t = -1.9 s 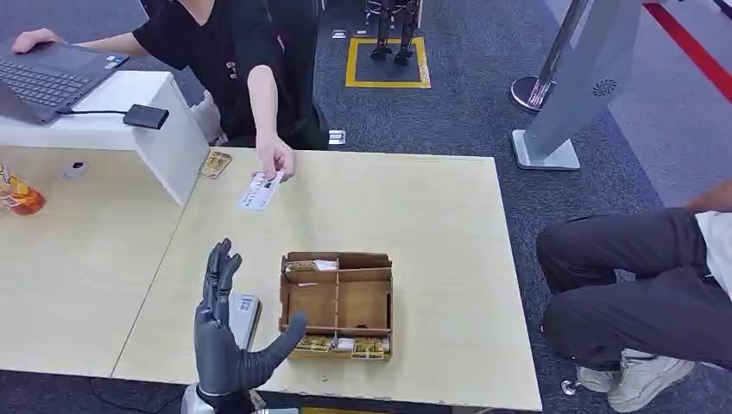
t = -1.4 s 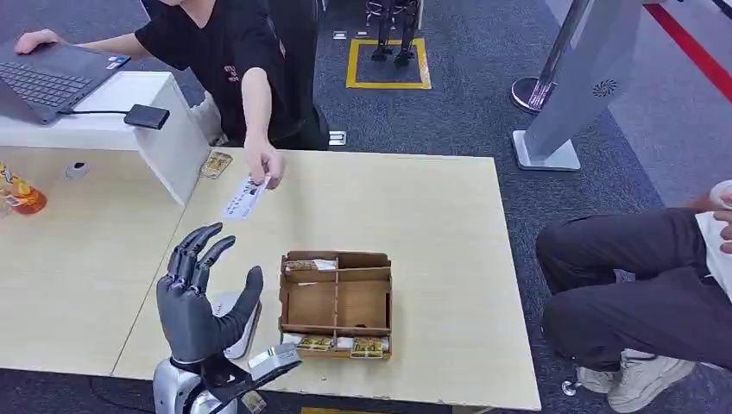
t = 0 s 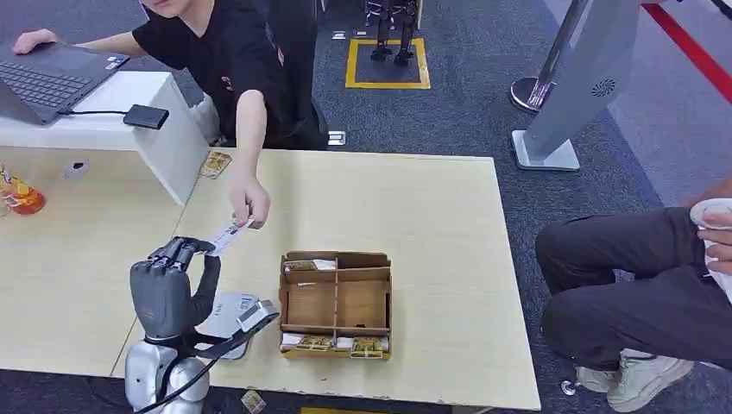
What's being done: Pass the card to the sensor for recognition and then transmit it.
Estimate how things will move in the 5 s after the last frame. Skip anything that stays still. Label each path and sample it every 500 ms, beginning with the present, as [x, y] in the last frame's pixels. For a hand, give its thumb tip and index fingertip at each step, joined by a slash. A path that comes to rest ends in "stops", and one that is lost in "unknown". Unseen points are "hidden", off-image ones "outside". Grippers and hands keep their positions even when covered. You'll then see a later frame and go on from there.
white printed card: [229, 236] [215, 230] [266, 251] [279, 260] [266, 263] [245, 277] [221, 277] [202, 281] [183, 286] [232, 312] [233, 306]
robot hand: [213, 254]/[213, 246] [201, 249]/[196, 244] [251, 266]/[244, 261] [262, 273]/[255, 266] [248, 274]/[241, 265] [228, 288]/[223, 278] [207, 290]/[202, 280] [191, 295]/[189, 285] [175, 300]/[175, 291] [209, 316]/[214, 308] [209, 312]/[215, 302]
human hand on the right: [240, 223]/[247, 224] [215, 201]/[231, 224] [275, 195]/[290, 214] [309, 207]/[319, 214] [315, 214]/[326, 224] stops

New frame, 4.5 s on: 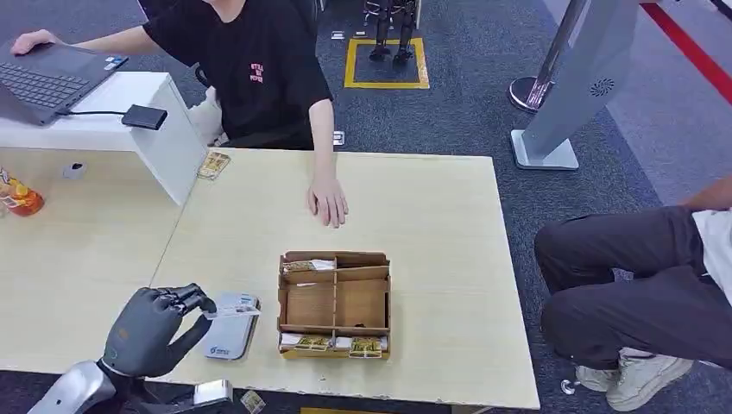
white printed card: [232, 312] [233, 306] [250, 312] [261, 333] [258, 326] [253, 317] [249, 316] [245, 321] [241, 325] stops
divided cardboard box: [335, 305] [335, 305] [335, 305] [335, 305] [335, 305] [335, 305] [341, 309] [352, 315] [363, 321] stops
yellow picture card: [313, 344] [313, 344] [313, 344] [313, 344] [313, 344] [313, 344] [320, 348] [330, 354] [341, 360] stops
round white device: hidden hidden hidden hidden hidden [725, 289] [722, 297] [717, 309] [711, 321] [710, 324] [708, 328]
robot hand: [209, 316]/[214, 308] [209, 312]/[215, 302] [228, 324]/[233, 316] [240, 344]/[246, 336] [237, 340]/[243, 332] [233, 331]/[238, 323] [231, 330]/[236, 322] [229, 333]/[233, 325] [227, 337]/[230, 328] [227, 339]/[231, 331] [229, 343]/[233, 335]
human hand on the right: [315, 214]/[326, 224] [315, 214]/[326, 224] [315, 214]/[326, 224] [315, 214]/[326, 224] [315, 214]/[326, 224] [307, 218]/[320, 226] [304, 232]/[318, 237] [308, 250]/[320, 255] [312, 269]/[322, 272] [309, 266]/[321, 266] [315, 254]/[330, 258]
bystander's hand: outside outside outside outside outside [729, 284]/[717, 294] [726, 291]/[712, 301] [723, 304]/[703, 314] [719, 317]/[695, 327] [718, 320]/[692, 331] [716, 323]/[691, 334]

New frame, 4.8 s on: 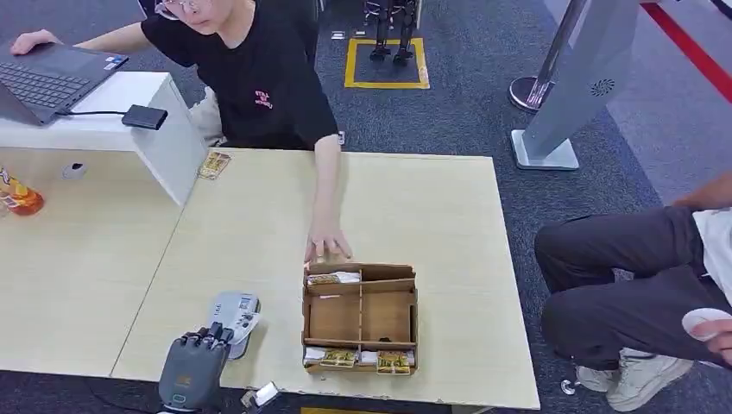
white printed card: [242, 327] [244, 329] [241, 326] [233, 319] [247, 269] [264, 241] [274, 206] [292, 214] [292, 215] [293, 217] [287, 204]
divided cardboard box: [360, 319] [360, 319] [360, 319] [360, 319] [360, 319] [360, 319] [360, 319] [360, 319] [356, 314] [351, 309] [348, 305]
yellow picture card: [339, 358] [339, 358] [339, 358] [339, 358] [339, 358] [339, 358] [339, 358] [339, 358] [334, 353] [329, 347] [325, 343]
round white device: [709, 325] [706, 332] [705, 329] [705, 329] hidden [671, 194] [638, 207] [689, 199] hidden hidden hidden
robot hand: [228, 341]/[232, 333] [230, 345]/[234, 337] [229, 341]/[233, 334] [218, 333]/[223, 325] [231, 285]/[236, 276] [244, 260]/[247, 250] [257, 220]/[261, 209] [264, 226]/[265, 196] [259, 257]/[238, 215] [254, 288]/[210, 234] [250, 313]/[189, 252]
human hand on the right: [307, 261]/[320, 260] [327, 244]/[345, 255] [328, 244]/[347, 255] [328, 244]/[347, 255] [316, 224]/[323, 244] [282, 191]/[269, 208] [284, 205]/[288, 209] [302, 210]/[297, 218] [297, 218]/[299, 225] [291, 226]/[300, 232] [279, 218]/[291, 221]
bystander's hand: [717, 320]/[692, 332] [714, 327]/[689, 339] [713, 325]/[686, 337] [713, 325]/[686, 337] outside [684, 189]/[654, 196] [650, 202]/[622, 208] [706, 189]/[676, 191] outside outside outside

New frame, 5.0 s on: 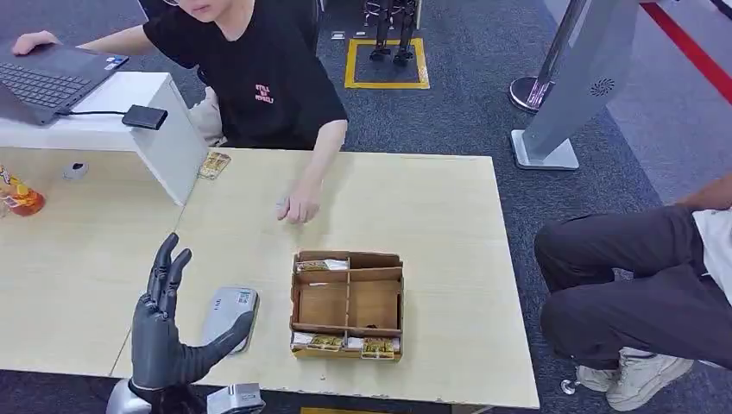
white printed card: [287, 204] [273, 193] [268, 197] stops
robot hand: [250, 313]/[189, 252] [255, 335]/[254, 296] [274, 369]/[302, 334] [285, 373]/[313, 339] [303, 373]/[330, 339] [317, 369]/[345, 339] [322, 366]/[355, 336] [321, 366]/[358, 335] [318, 362]/[351, 335] [317, 355]/[335, 341] [313, 348]/[324, 341]
human hand on the right: [279, 218]/[291, 221] [265, 199]/[270, 208] [258, 202]/[264, 212] stops

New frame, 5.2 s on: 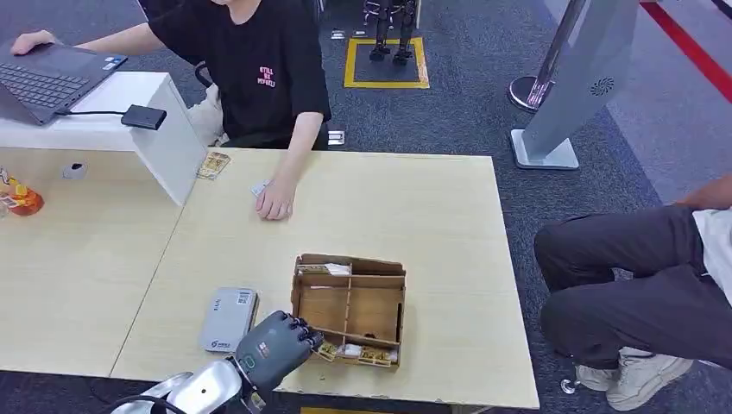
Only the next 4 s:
white printed card: [267, 193] [267, 193] [266, 193] [264, 189] [257, 184] stops
yellow picture card: [321, 349] [319, 349] [290, 310] [272, 274] [250, 222] [220, 187] [212, 181] stops
round white device: hidden hidden hidden hidden [691, 205] [631, 231] [640, 234] [667, 232] [689, 231]
robot hand: [311, 347]/[321, 340] [310, 343]/[320, 336] [277, 298]/[287, 284] [255, 266]/[267, 247] [236, 221]/[248, 202] [212, 192]/[216, 172] [207, 190]/[204, 172] [208, 194]/[197, 180] [208, 198]/[192, 186]
human hand on the right: [257, 206]/[261, 216] [257, 206]/[261, 216] [256, 203]/[259, 213] [252, 196]/[255, 204] [245, 193]/[248, 203] [246, 213]/[250, 225] [240, 207]/[242, 218] [233, 194]/[231, 203] [228, 183]/[223, 191]
bystander's hand: outside outside outside outside [696, 202]/[664, 209] [630, 218]/[604, 238] [641, 216]/[611, 243] [672, 210]/[635, 241] [697, 205]/[654, 240]

